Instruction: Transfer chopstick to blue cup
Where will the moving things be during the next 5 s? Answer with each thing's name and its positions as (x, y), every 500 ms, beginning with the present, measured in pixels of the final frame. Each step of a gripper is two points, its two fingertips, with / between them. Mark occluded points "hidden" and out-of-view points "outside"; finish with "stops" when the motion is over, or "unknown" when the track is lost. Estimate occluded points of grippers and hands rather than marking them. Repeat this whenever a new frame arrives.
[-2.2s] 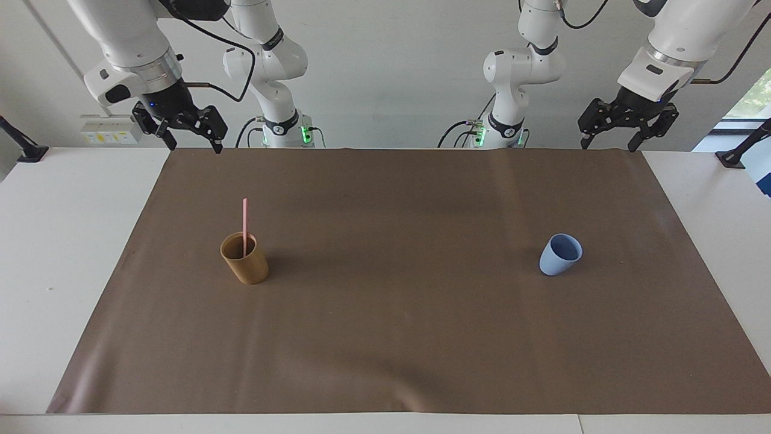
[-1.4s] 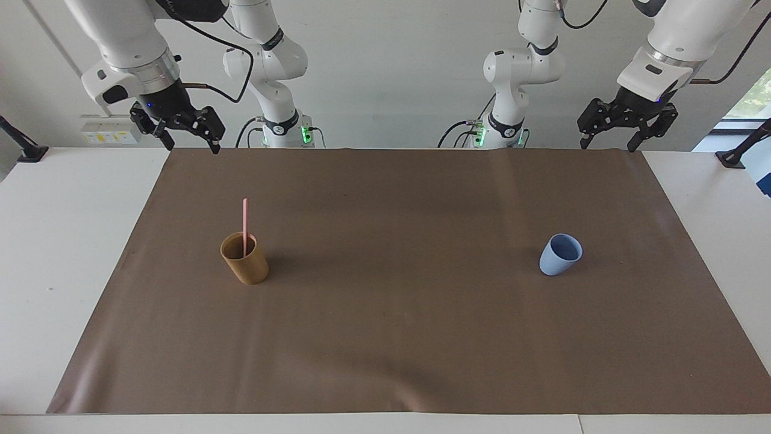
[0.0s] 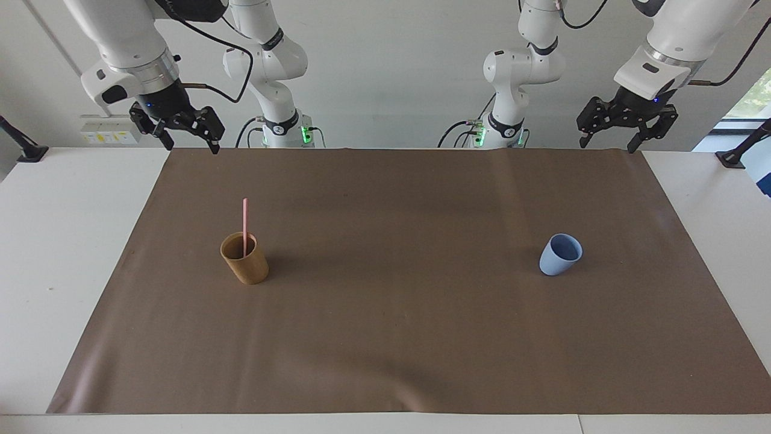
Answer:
blue cup: (560, 254) (560, 254) (560, 254) (560, 254) (560, 254) (560, 254) (560, 254) (560, 254) (558, 255) (534, 252) (473, 240)
robot's left gripper: (586, 144)/(631, 149) (586, 145)/(631, 149) (586, 145)/(631, 149) (586, 145)/(631, 149) (589, 150)/(634, 154) (593, 201)/(634, 203) (576, 247)/(613, 249) (565, 256)/(599, 258) (566, 260)/(582, 261) (560, 258)/(561, 258) (479, 243)/(481, 243)

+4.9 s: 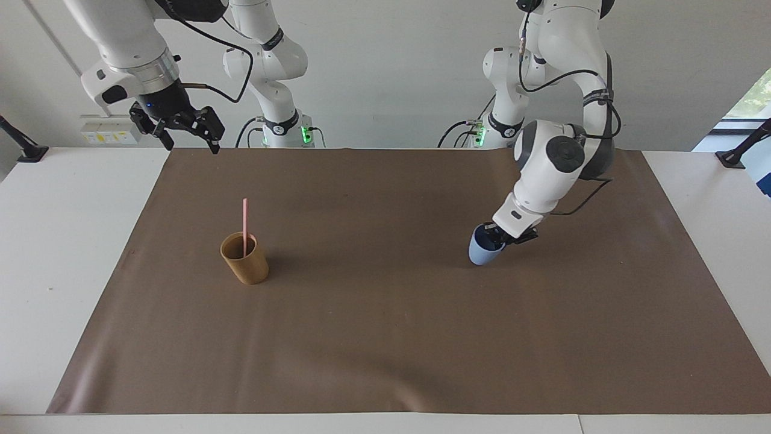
blue cup: (487, 245) (418, 223) (399, 218) stops
robot's left gripper: (497, 248)/(498, 248) (428, 223)/(430, 223) (408, 220)/(412, 220) (407, 217)/(437, 218) (485, 192)/(524, 197) (557, 162)/(601, 167) (574, 149)/(619, 154) (575, 142)/(620, 148) stops
robot's right gripper: (172, 147)/(215, 150) (172, 147)/(215, 150) (172, 147)/(215, 150) (172, 147)/(215, 150) (172, 147)/(215, 150) (172, 147)/(215, 150) (172, 147)/(215, 150) (172, 147)/(215, 150) (172, 146)/(215, 150) (189, 179)/(228, 184) (217, 208)/(251, 215)

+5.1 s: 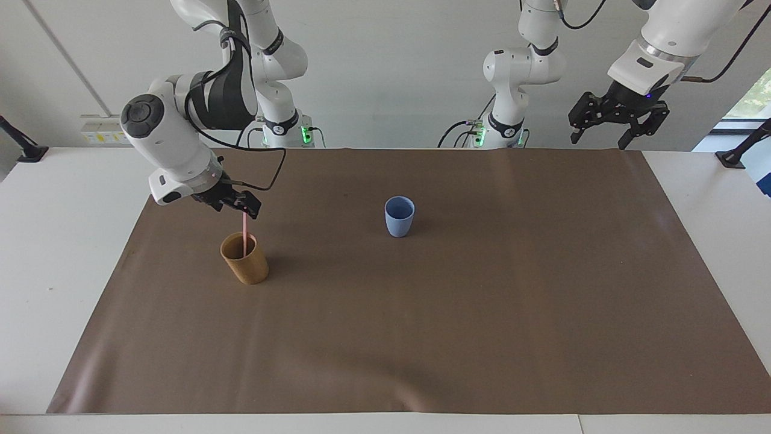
pink chopstick: (246, 237) (245, 237) (243, 237) (241, 237) (238, 230) (226, 204) (251, 181) (309, 165) (377, 162) (401, 167) (397, 174)
robot's right gripper: (221, 208)/(254, 216) (226, 203)/(259, 209) (238, 205)/(249, 207) (243, 206)/(245, 206) (240, 201)/(242, 201) (226, 170)/(228, 170) (229, 138)/(230, 138) (312, 125)/(314, 125) (388, 123)/(390, 123) (411, 134)/(412, 135) (404, 141)/(405, 142)

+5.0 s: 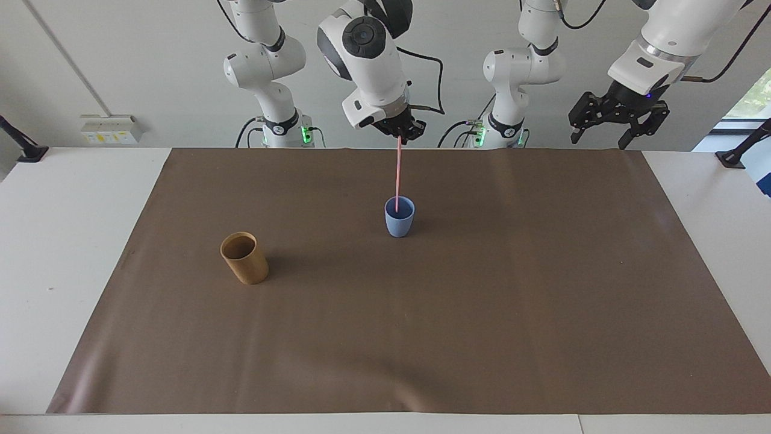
pink chopstick: (398, 174) (395, 184) (398, 191) (387, 200) stops
robot's right gripper: (404, 141)/(405, 141) (402, 154)/(403, 155) (405, 160)/(407, 160) (390, 156)/(416, 162) (352, 159)/(389, 163) (293, 169)/(334, 174) (248, 152)/(290, 160) (206, 138)/(250, 146) (196, 148)/(238, 155) (190, 146)/(231, 155) (173, 147)/(214, 155)

